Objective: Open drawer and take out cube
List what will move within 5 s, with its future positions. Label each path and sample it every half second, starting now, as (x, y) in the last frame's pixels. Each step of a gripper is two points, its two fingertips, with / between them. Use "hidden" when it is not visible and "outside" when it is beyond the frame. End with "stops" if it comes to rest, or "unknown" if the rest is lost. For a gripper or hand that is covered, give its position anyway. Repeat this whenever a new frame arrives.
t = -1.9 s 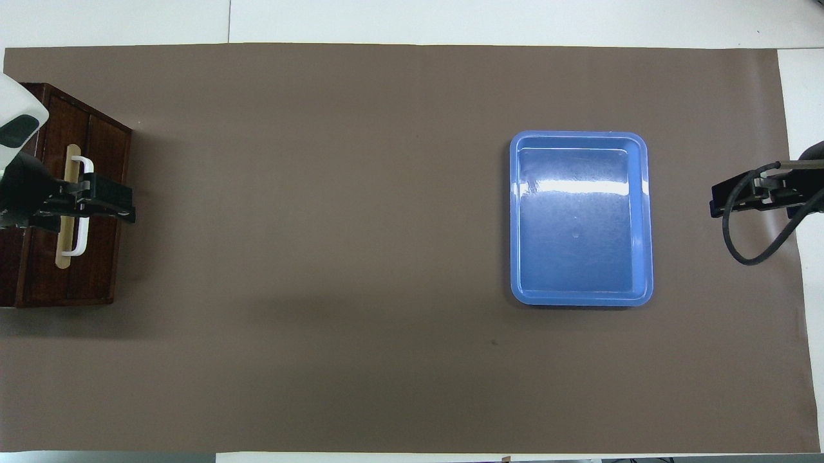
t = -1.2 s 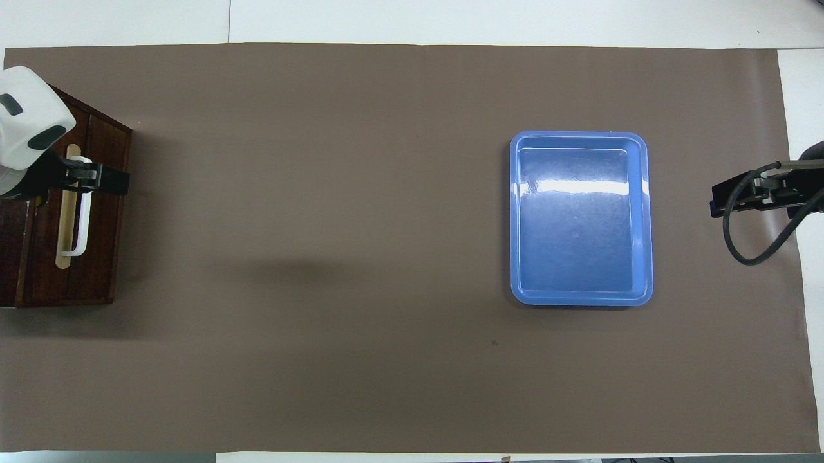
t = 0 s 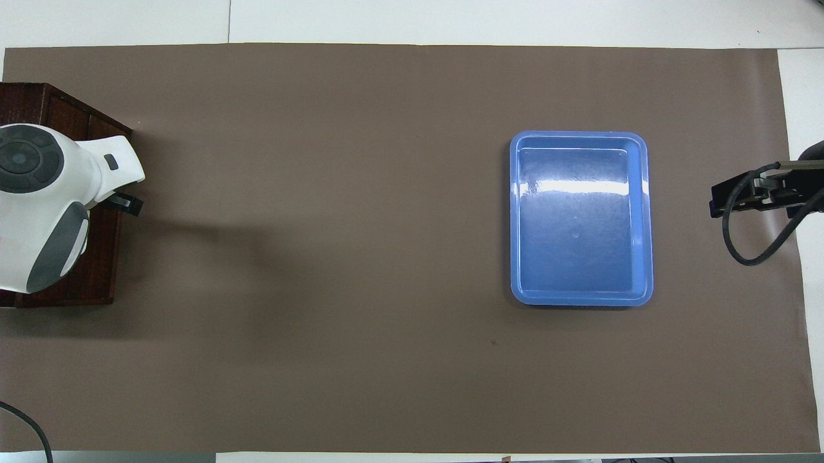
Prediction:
wooden drawer with white handle: (21, 202) (36, 202) (103, 202) stops
yellow cube: hidden hidden (125, 210) (125, 210) (125, 210) (125, 210) (124, 209) (123, 201) (215, 188) (307, 196) (364, 215)
robot's left gripper: (122, 202)/(64, 182) (157, 208)/(100, 195) (234, 211)/(180, 200) (189, 166)/(127, 174) (98, 151)/(71, 203) (107, 175)/(105, 229) (113, 187)/(115, 237) (104, 186)/(106, 217) (176, 157)/(176, 190) (299, 175)/(306, 207) (354, 204)/(362, 236)
robot's right gripper: (788, 209)/(716, 208) (788, 209)/(716, 208) (788, 209)/(716, 208) (788, 209)/(716, 208) (788, 209)/(716, 208) (788, 209)/(716, 208) (788, 209)/(716, 208) (789, 209)/(716, 209) (741, 229)/(677, 209) (591, 267)/(548, 221) (469, 270)/(446, 219)

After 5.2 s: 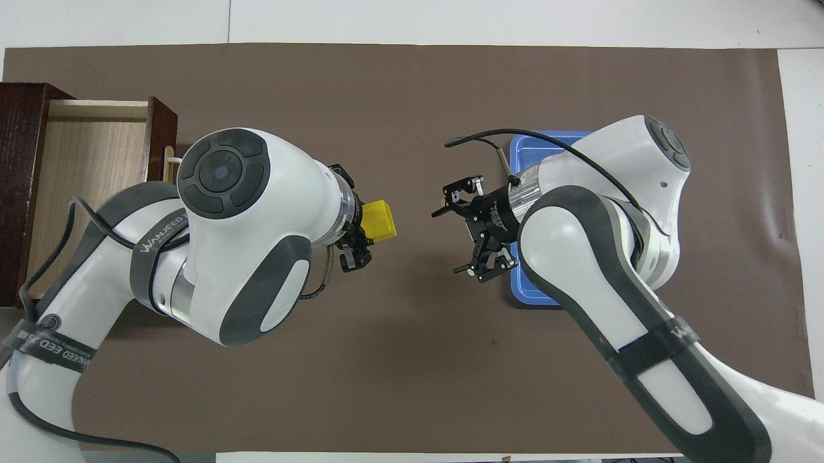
wooden drawer with white handle: (103, 202) (103, 202) (103, 202) (103, 202) (103, 202) (103, 202) (103, 202) (103, 202) (79, 202) (63, 202) (46, 202)
yellow cube: (376, 221) (383, 228) (386, 231) (386, 230) (386, 230) (385, 230) (404, 210) (496, 185) (529, 195) (534, 215) (540, 234)
robot's left gripper: (358, 206)/(366, 239) (370, 215)/(378, 247) (368, 217)/(376, 249) (368, 217)/(376, 248) (368, 217)/(376, 249) (367, 216)/(375, 248) (296, 182)/(309, 237) (192, 177)/(187, 229) (75, 165)/(65, 216) stops
robot's right gripper: (457, 267)/(436, 216) (423, 258)/(407, 208) (404, 257)/(390, 206) (401, 259)/(386, 208) (393, 253)/(383, 215) (389, 248)/(381, 217) (409, 228)/(403, 197) (503, 192)/(501, 162) (550, 225)/(547, 197) (556, 259)/(552, 233) (551, 273)/(546, 247)

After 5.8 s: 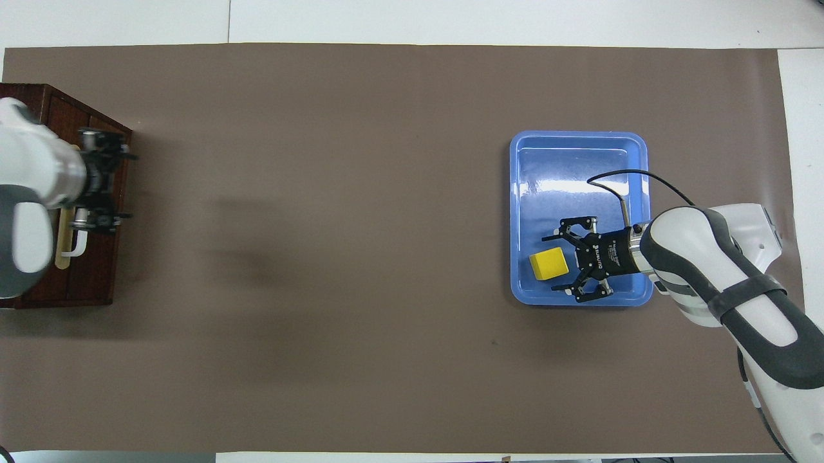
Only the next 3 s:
robot's left gripper: (139, 157)/(131, 211) (210, 159)/(188, 218) (126, 188)/(60, 222) (74, 224)/(3, 236) (94, 221)/(22, 229) (97, 219)/(25, 227) (106, 219)/(35, 226)
robot's right gripper: (552, 285)/(543, 241) (554, 265)/(547, 216) (607, 249)/(585, 193) (733, 231)/(671, 211) (814, 211)/(739, 226) (789, 219)/(722, 232) (813, 216)/(744, 227)

